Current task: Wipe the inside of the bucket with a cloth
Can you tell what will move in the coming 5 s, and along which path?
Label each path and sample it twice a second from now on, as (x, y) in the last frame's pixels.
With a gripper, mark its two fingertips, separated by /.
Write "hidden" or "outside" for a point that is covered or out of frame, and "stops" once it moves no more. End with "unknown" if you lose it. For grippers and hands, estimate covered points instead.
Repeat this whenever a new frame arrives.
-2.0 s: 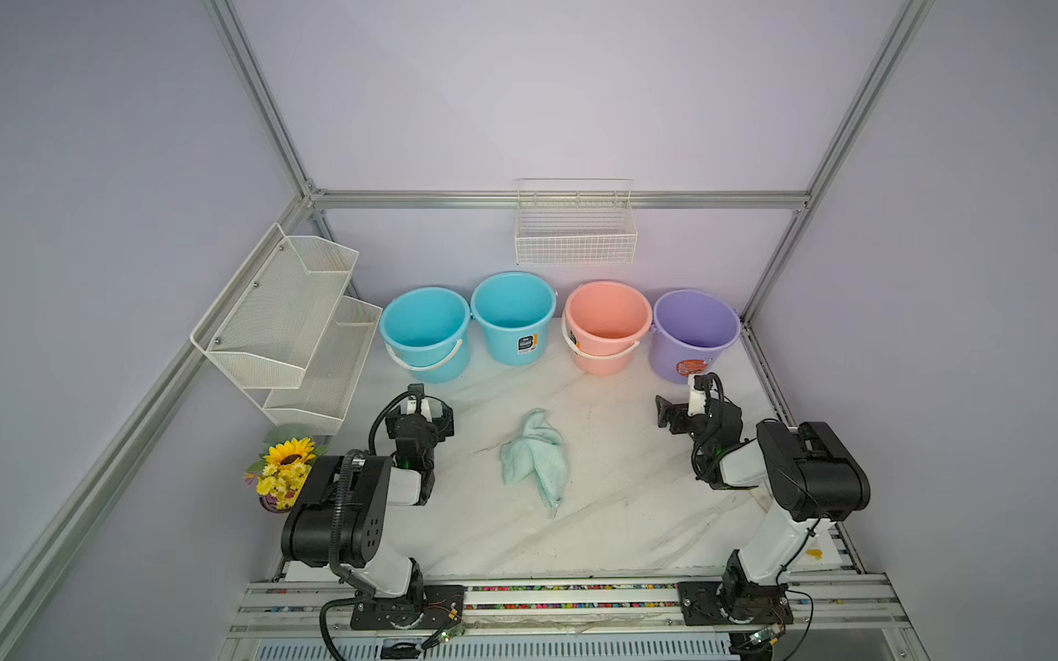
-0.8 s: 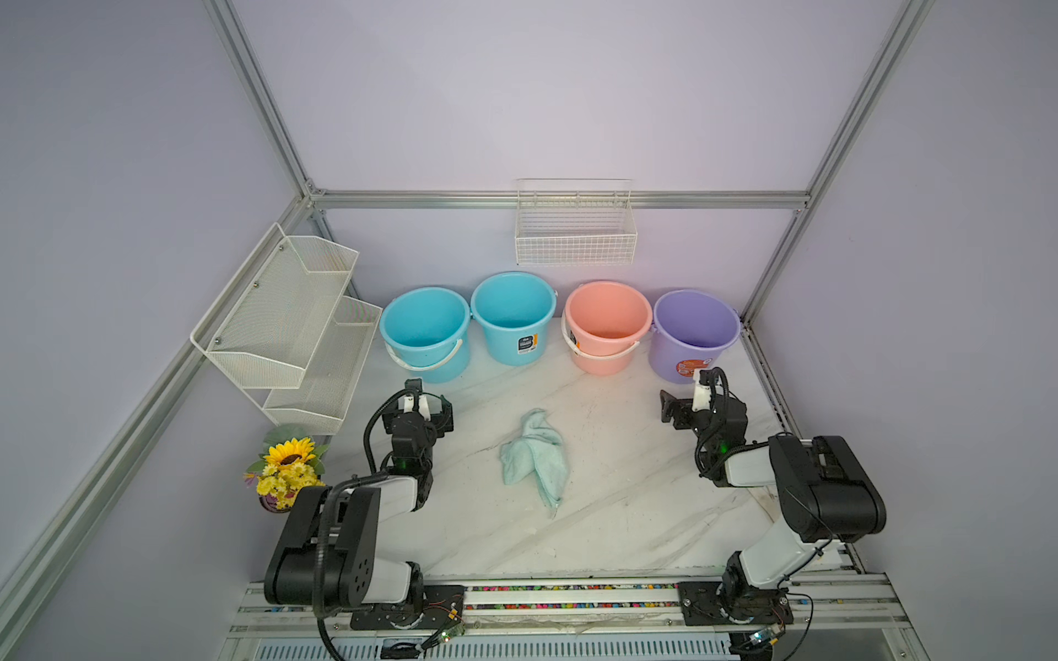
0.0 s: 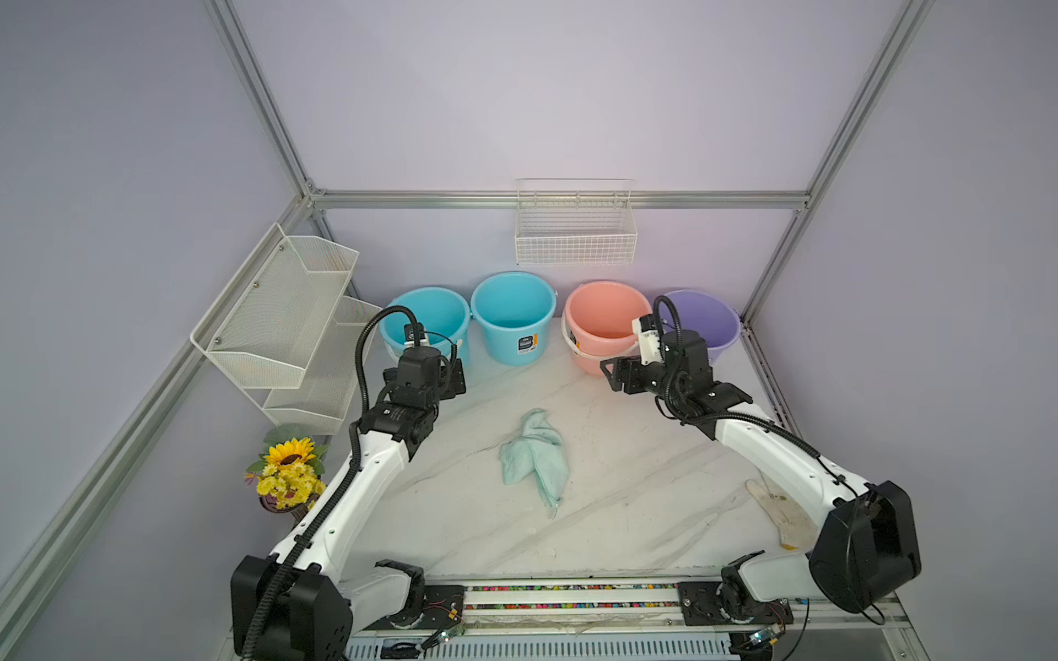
light blue bucket: (426, 334) (426, 334) (426, 334) (426, 334) (429, 336) (428, 338) (431, 330) (455, 344) (513, 374) (569, 421) (583, 432)
mint green cloth: (536, 459) (536, 459) (536, 459) (536, 459) (536, 459) (536, 460) (536, 460) (547, 439) (575, 386) (584, 358) (580, 397)
left gripper: (398, 362)/(460, 362) (420, 339)/(455, 352) (409, 343)/(434, 335) (404, 350)/(425, 340) (402, 356)/(418, 349) (400, 362)/(410, 357) (398, 359)/(408, 354) (420, 366)/(428, 358) (469, 386)/(478, 379) (523, 411)/(532, 407) (538, 422)/(546, 419)
right gripper: (613, 390)/(600, 362) (567, 423)/(552, 402) (564, 423)/(549, 403) (550, 440)/(534, 419) (541, 456)/(523, 435) (534, 466)/(520, 443) (538, 463)/(532, 450) (558, 435)/(555, 423) (595, 360)/(592, 349) (607, 330)/(604, 319) (600, 383)/(597, 373)

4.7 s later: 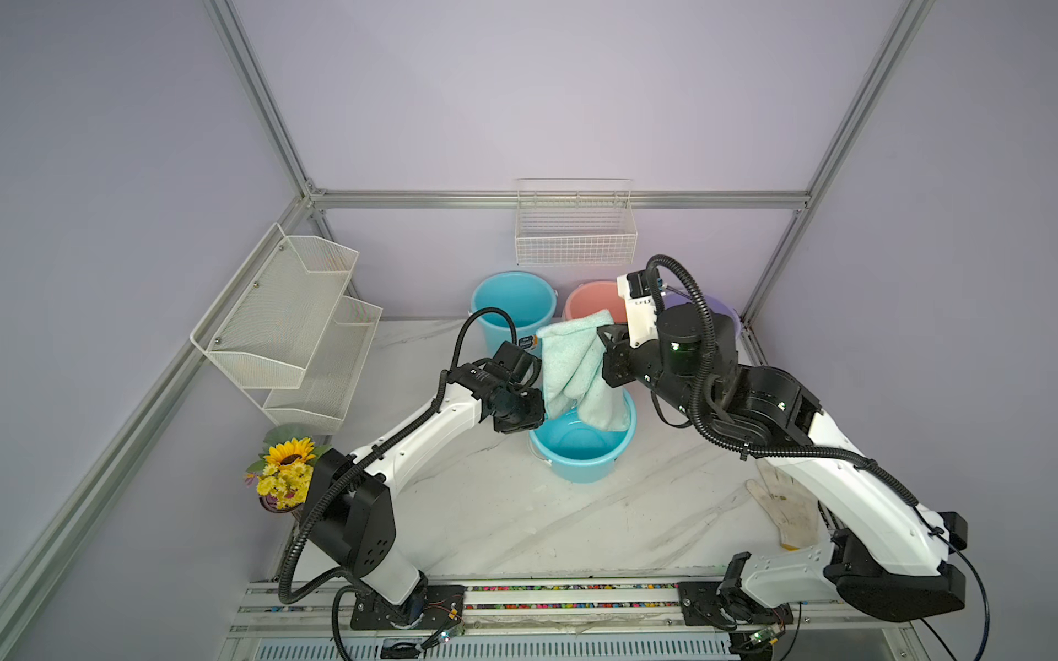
light blue bucket: (582, 431) (584, 432) (586, 434) (586, 437) (586, 446) (591, 456) (594, 467) (594, 471) (599, 460) (601, 449) (601, 440)
mint green cloth: (580, 369) (580, 416) (579, 447) (577, 456) (578, 457) (583, 469) (585, 479) (584, 481) (582, 471) (581, 455) (581, 441)
left gripper: (534, 418)/(542, 415) (540, 425)/(549, 421) (543, 430)/(552, 427) (542, 436)/(552, 435) (542, 448)/(552, 446) (545, 455)/(555, 453) (547, 462)/(557, 460) (545, 464)/(555, 463) (548, 460)/(558, 458) stops
right gripper: (603, 342)/(600, 330) (598, 411)/(595, 401) (589, 454)/(585, 445) (580, 461)/(575, 452) (582, 459)/(577, 449) (588, 478)/(584, 470) (587, 485)/(582, 477) (585, 485)/(580, 477) (584, 476)/(579, 468) (585, 462)/(580, 454) (585, 448)/(580, 440)

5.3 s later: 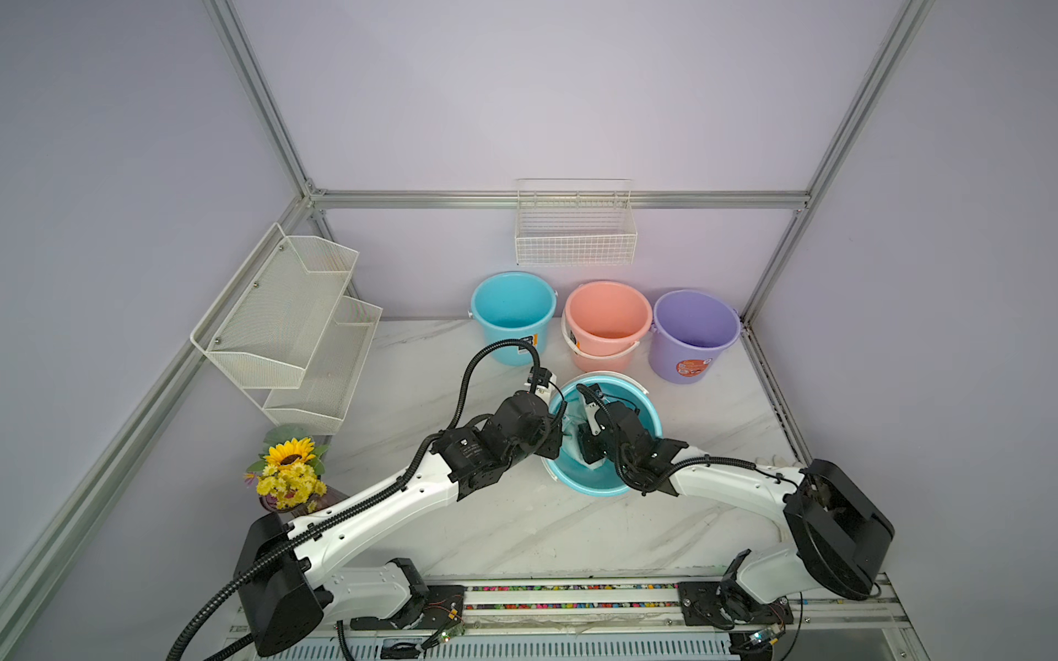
mint green cloth: (580, 435) (574, 447) (574, 431) (578, 427) (582, 445) (585, 452) (584, 437) (579, 440) (586, 458) (594, 459) (589, 449)
right gripper: (584, 441)/(579, 433) (578, 457)/(573, 449) (584, 441)/(579, 433) (584, 436)/(579, 428) (585, 454)/(579, 446) (587, 461)/(581, 452) (590, 446)/(585, 438) (583, 450)/(578, 442) (587, 469)/(580, 461) (597, 469)/(591, 460) (592, 456)/(587, 448)

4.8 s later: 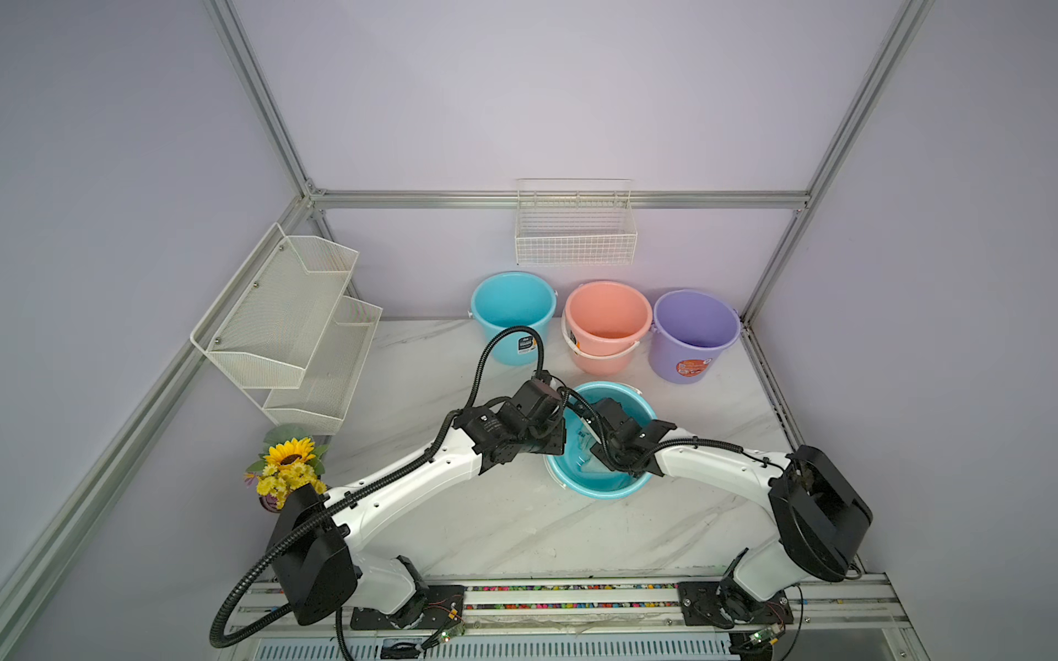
mint green cloth: (593, 451) (582, 445) (581, 453) (593, 462) (597, 456) (582, 438) (582, 456) (582, 462) (580, 440) (579, 425) (581, 445)
right gripper: (597, 458)/(592, 449) (585, 454)/(580, 446) (580, 464)/(574, 455) (592, 470)/(586, 462) (602, 463)/(595, 454) (589, 449)/(584, 441) (582, 468)/(575, 459) (579, 469)/(574, 461) (583, 446)/(579, 437) (587, 430)/(584, 420) (588, 446)/(584, 436)

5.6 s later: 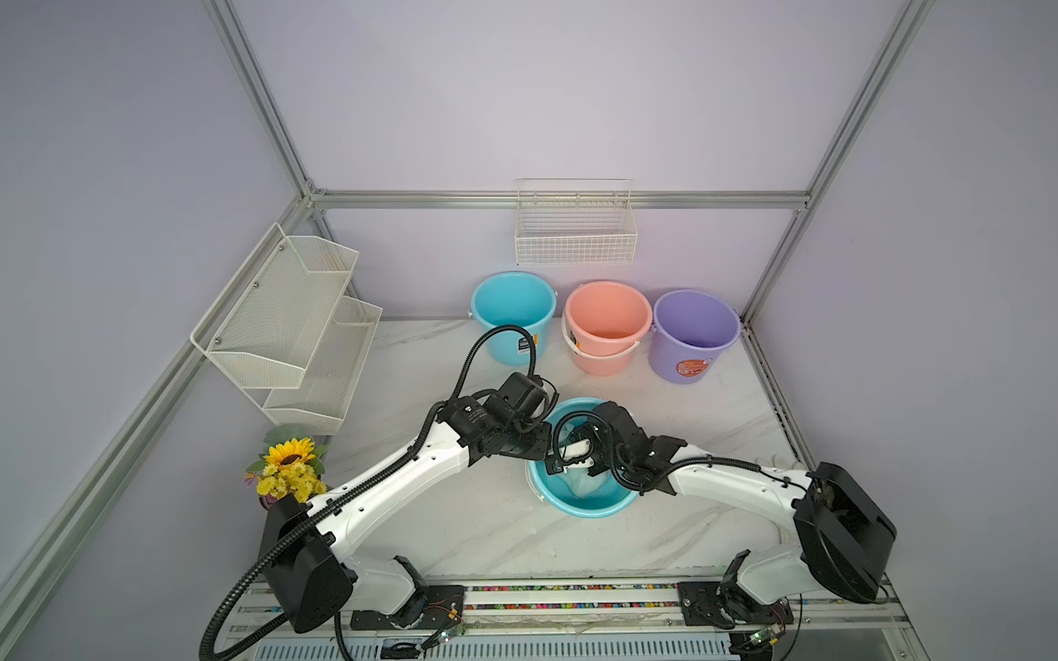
mint green cloth: (584, 468) (589, 441) (589, 433) (574, 462) (576, 477) (600, 470) (600, 480) (597, 494) (584, 488) (588, 467) (589, 464)
right gripper: (589, 466)/(585, 456) (589, 425)/(585, 415) (587, 425)/(584, 415) (576, 462)/(571, 453) (581, 481)/(576, 472) (604, 467)/(599, 459) (607, 485)/(602, 476) (603, 499)/(598, 491) (594, 496)/(589, 488) (604, 470)/(599, 460) (605, 468)/(599, 458)

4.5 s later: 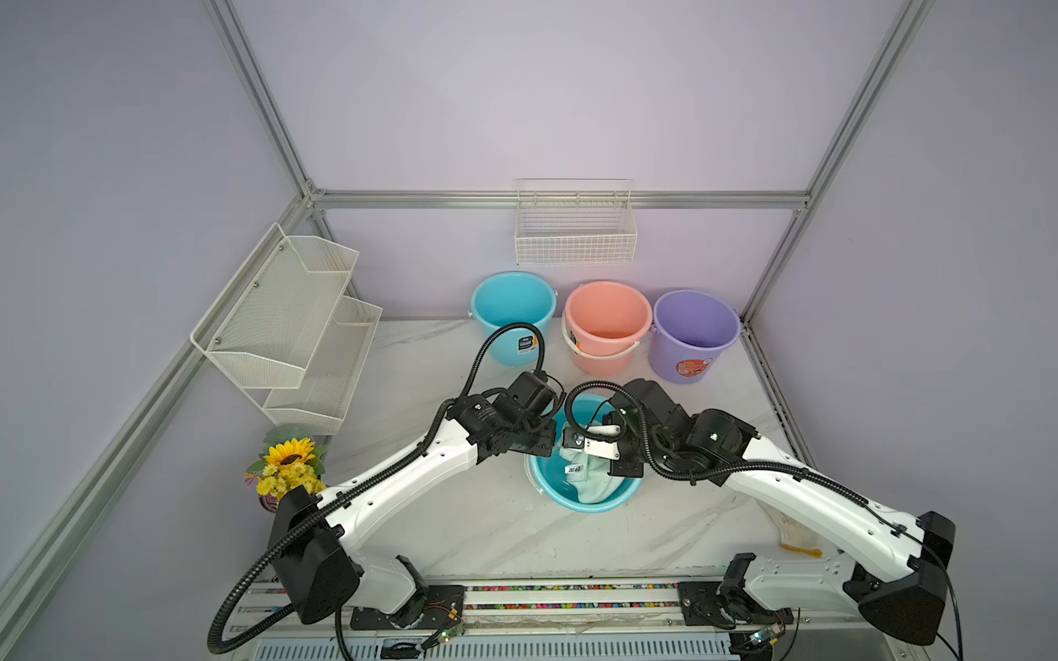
mint green cloth: (589, 466) (589, 464) (586, 470) (583, 476) (582, 472) (580, 469) (571, 471) (577, 472) (583, 465) (576, 419) (577, 416)
right gripper: (605, 468)/(600, 458) (605, 468)/(598, 458) (593, 478)/(586, 469) (582, 487)/(575, 479) (583, 479)/(577, 470) (582, 471)/(577, 461) (565, 471)/(561, 461) (566, 477)/(562, 467) (571, 467)/(568, 457) (584, 430)/(579, 420) (576, 414)/(573, 404)

